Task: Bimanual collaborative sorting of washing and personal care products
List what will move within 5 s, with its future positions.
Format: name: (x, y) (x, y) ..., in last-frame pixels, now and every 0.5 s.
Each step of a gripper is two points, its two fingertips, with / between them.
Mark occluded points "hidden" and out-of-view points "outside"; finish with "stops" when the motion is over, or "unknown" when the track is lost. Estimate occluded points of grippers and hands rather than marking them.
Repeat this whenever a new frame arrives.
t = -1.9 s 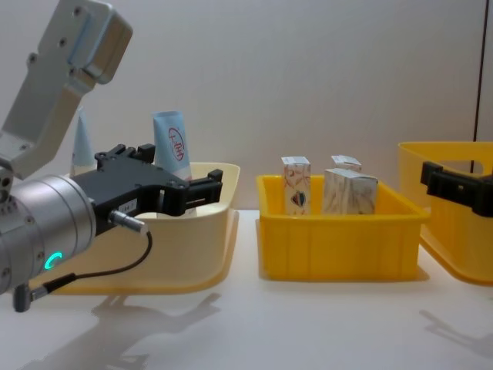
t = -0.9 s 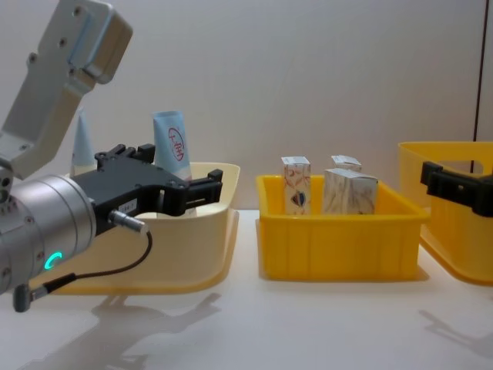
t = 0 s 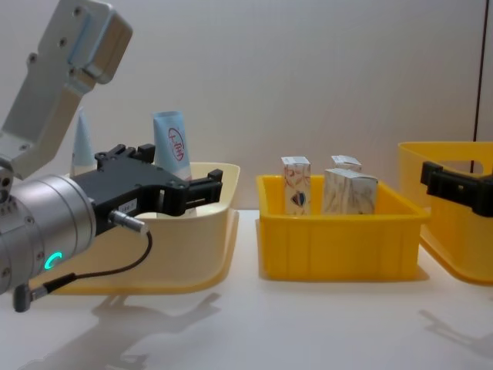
blue and white cleanser tube: (174, 179) (174, 179) (174, 179) (174, 179) (174, 179) (174, 178) (178, 165) (188, 118) (220, 79) (263, 57) (301, 53)
left gripper: (217, 181)/(148, 153) (198, 162)/(127, 144) (187, 153)/(117, 144) (194, 154)/(128, 150) (202, 157)/(145, 154) (195, 156)/(157, 154) (187, 142)/(166, 142) (195, 90)/(173, 91) (224, 45)/(200, 48) (264, 18)/(240, 22) (301, 10)/(278, 14)
right gripper: (427, 173)/(491, 164) (427, 173)/(491, 164) (427, 173)/(491, 164) (427, 173)/(491, 164) (427, 173)/(491, 164) (427, 173)/(491, 164) (427, 173)/(491, 164) (427, 173)/(491, 164) (427, 173)/(491, 164) (419, 167)/(485, 158) (399, 152)/(466, 143)

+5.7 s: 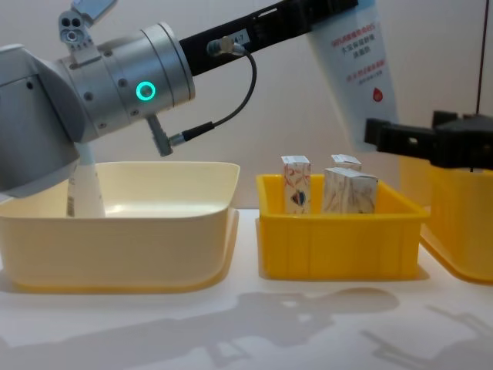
blue and white cleanser tube: (355, 48) (359, 46) (360, 45) (359, 46) (357, 48) (370, 49) (422, 51) (476, 52) (491, 46) hidden hidden
left gripper: (354, 0)/(332, 2) (357, 0)/(335, 0) (358, 0)/(337, 0) (359, 0)/(336, 0) (364, 0)/(331, 0) (369, 0)/(311, 4) stops
right gripper: (371, 131)/(438, 122) (344, 103)/(415, 90) (332, 91)/(406, 72) (325, 89)/(394, 70) (327, 86)/(384, 72) (343, 85)/(396, 74) (398, 82)/(447, 75) (445, 78)/(491, 73) outside outside (491, 141)/(491, 136)

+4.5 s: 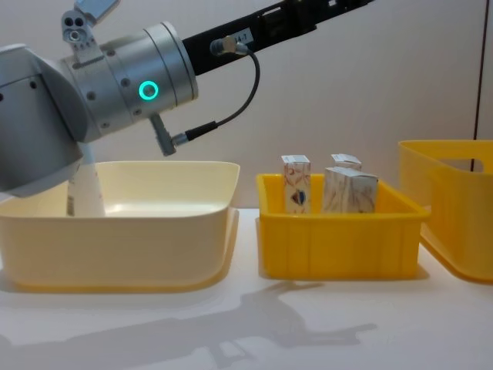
left gripper: (370, 0)/(310, 4) (370, 0)/(310, 4) (370, 0)/(310, 4) (370, 0)/(310, 4) (370, 0)/(310, 4) (361, 29)/(303, 40) (326, 94)/(265, 92) (288, 137)/(226, 124) (247, 168)/(181, 146) (219, 181)/(150, 153) (217, 181)/(148, 153)
right gripper: outside (491, 141)/(491, 136) (491, 137)/(491, 132) outside outside (468, 103)/(491, 97) (427, 172)/(491, 163) (426, 172)/(491, 164) (416, 168)/(486, 160) (396, 160)/(461, 150) (375, 162)/(436, 152)

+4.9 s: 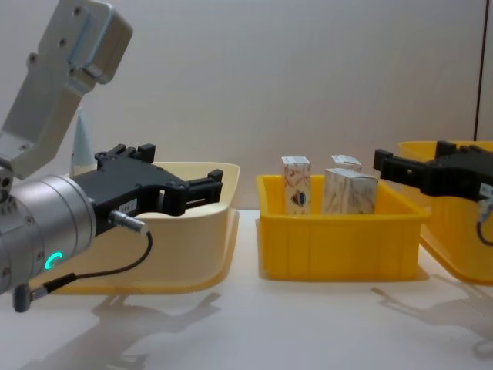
white patterned soap box: (349, 210) (349, 210) (349, 210) (349, 210) (348, 210) (349, 194) (349, 175) (365, 118) (432, 54) (466, 58) (487, 83)
right gripper: (379, 160)/(441, 150) (358, 171)/(416, 161) (341, 176)/(398, 167) (330, 177)/(386, 169) (330, 177)/(371, 171) (335, 160)/(370, 155) (342, 138)/(373, 134) (364, 79)/(396, 77) (439, 9)/(473, 7) (477, 11)/(491, 9) (491, 40)/(491, 39)

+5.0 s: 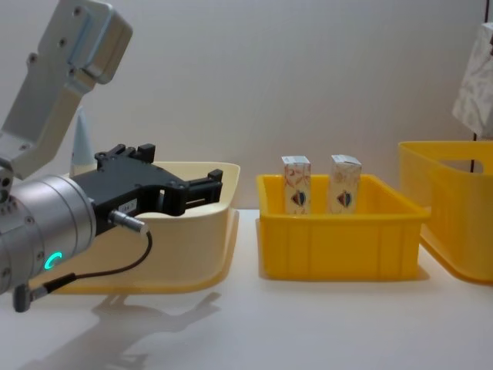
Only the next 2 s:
white patterned soap box: (487, 83) (490, 126) hidden hidden hidden
right gripper: (491, 40)/(491, 39) (491, 84)/(491, 83) (489, 101)/(491, 99) (482, 100)/(491, 96) (474, 98)/(491, 93)

